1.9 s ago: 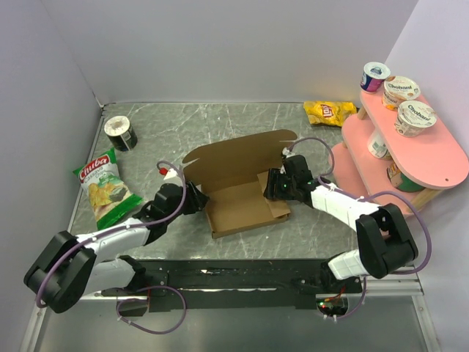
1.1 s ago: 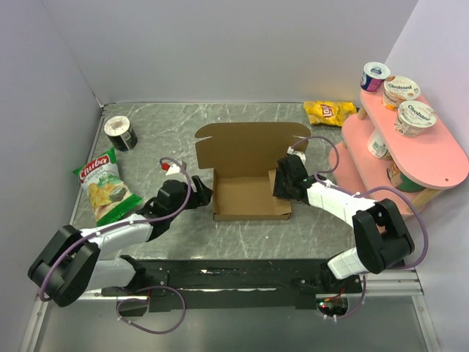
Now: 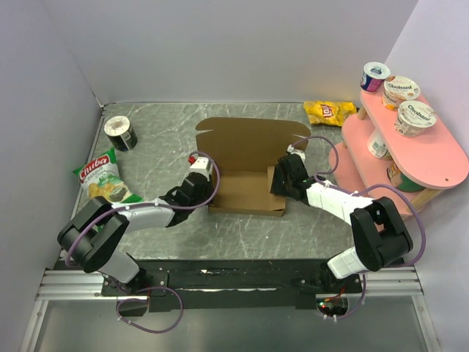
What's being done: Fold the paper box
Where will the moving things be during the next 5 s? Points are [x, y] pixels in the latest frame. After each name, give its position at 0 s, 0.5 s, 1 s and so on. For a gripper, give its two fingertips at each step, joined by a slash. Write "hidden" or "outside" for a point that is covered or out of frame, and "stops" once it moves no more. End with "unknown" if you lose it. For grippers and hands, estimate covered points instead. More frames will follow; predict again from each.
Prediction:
brown cardboard box: [250, 166] [249, 165] [248, 164] [247, 163] [247, 162] [249, 163] [255, 168] [251, 168] [242, 164] [239, 163] [238, 163]
robot's left gripper: [210, 190]/[214, 190] [209, 192]/[212, 192] [208, 194]/[211, 195] [207, 195]/[210, 196] [207, 195]/[210, 195] [206, 195]/[209, 195] [207, 197]/[209, 197] [204, 196]/[205, 196] [195, 193]/[196, 193] stops
robot's right gripper: [273, 188]/[284, 190] [270, 182]/[284, 186] [270, 172]/[284, 177] [273, 172]/[282, 175] [272, 173]/[285, 176] [276, 175]/[282, 176] [268, 193]/[286, 195] [264, 182]/[286, 186] [276, 182]/[296, 189] [271, 194]/[288, 201] [260, 194]/[276, 199]

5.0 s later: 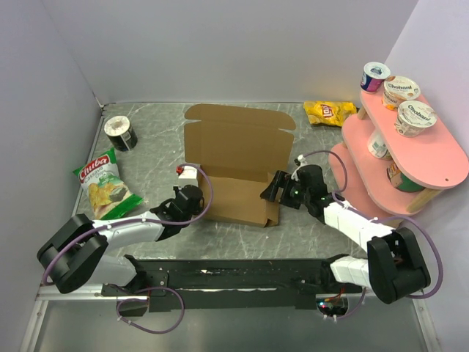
robot's right gripper: [261, 195]/[277, 200] [259, 192]/[275, 196] [259, 195]/[273, 199] [259, 191]/[273, 194] [256, 193]/[270, 195] [263, 196]/[277, 197] [267, 197]/[282, 198] [265, 196]/[283, 197] [262, 195]/[284, 198] [275, 181]/[294, 188] [293, 202]/[306, 210]

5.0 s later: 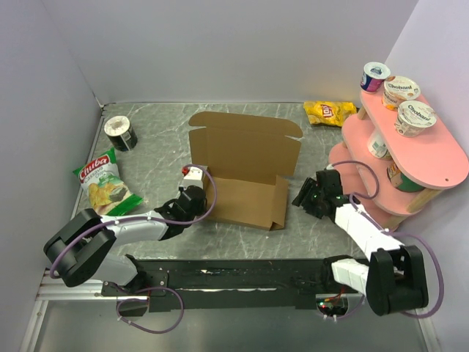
robot's right gripper: [293, 202]/[306, 210] [276, 201]/[287, 208] [271, 199]/[282, 208] [269, 197]/[278, 205] [268, 194]/[276, 205] [266, 194]/[274, 203] [258, 194]/[270, 201] [258, 197]/[270, 201] [270, 203]/[275, 204] [275, 204]/[275, 204] [276, 204]/[276, 204]

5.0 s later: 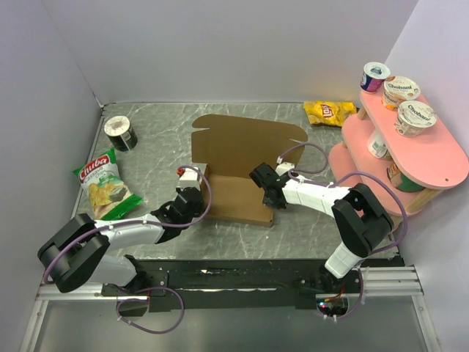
brown cardboard box: [244, 169] [242, 169] [232, 164] stops
robot's left gripper: [199, 193]/[200, 193] [197, 194]/[199, 194] [191, 202]/[202, 201] [199, 203]/[202, 203] [194, 201]/[194, 201] [194, 201]/[194, 201] [188, 200]/[202, 199] [179, 192]/[203, 190] [152, 155]/[173, 152] [168, 148]/[186, 151] [178, 144]/[187, 147]
robot's right gripper: [276, 204]/[276, 204] [275, 204]/[275, 204] [272, 195]/[272, 195] [273, 190]/[273, 190] [268, 190]/[268, 190] [263, 191]/[276, 191] [251, 183]/[272, 181] [275, 163]/[295, 163] [280, 153]/[297, 151] [277, 144]/[291, 140] [275, 141]/[283, 137]

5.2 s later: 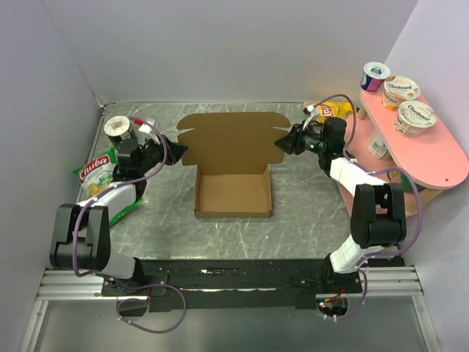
brown cardboard box: [233, 164] [232, 159] [230, 156] [231, 158] [230, 160] [230, 162] [231, 168] [231, 177] [231, 185] stops
robot's left gripper: [182, 145]/[187, 146] [190, 144]/[190, 144] [191, 143]/[191, 143] [193, 145]/[193, 145] [195, 147]/[195, 147] [196, 150]/[196, 150] [196, 159]/[196, 159] [198, 172]/[198, 172] [200, 193]/[200, 193] [191, 191]/[205, 189] [180, 186]/[201, 190]
robot's right gripper: [275, 142]/[279, 140] [273, 139]/[273, 139] [269, 140]/[269, 140] [269, 142]/[269, 142] [268, 145]/[268, 145] [267, 146]/[267, 146] [266, 155]/[266, 155] [257, 176]/[266, 177] [247, 202]/[267, 197] [251, 220]/[268, 210] [252, 201]/[270, 184]

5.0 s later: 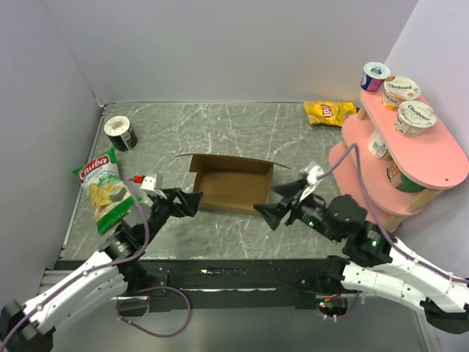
robot's left gripper: [180, 188]/[201, 191] [193, 129]/[214, 139] [204, 157]/[222, 159] [198, 178]/[215, 177] [192, 188]/[206, 186] [188, 186]/[208, 184] [173, 174]/[193, 170] [167, 172]/[187, 168] [164, 168]/[185, 164] [161, 159]/[182, 156] [171, 157]/[189, 156]
robot's right gripper: [253, 204]/[270, 188] [250, 143]/[271, 136] [241, 163]/[259, 160] [243, 188]/[259, 187] [240, 191]/[257, 190] [234, 207]/[253, 192] [231, 217]/[244, 195] [233, 213]/[238, 195] [237, 203]/[238, 196] [235, 188]/[237, 182] [238, 181]/[240, 175]

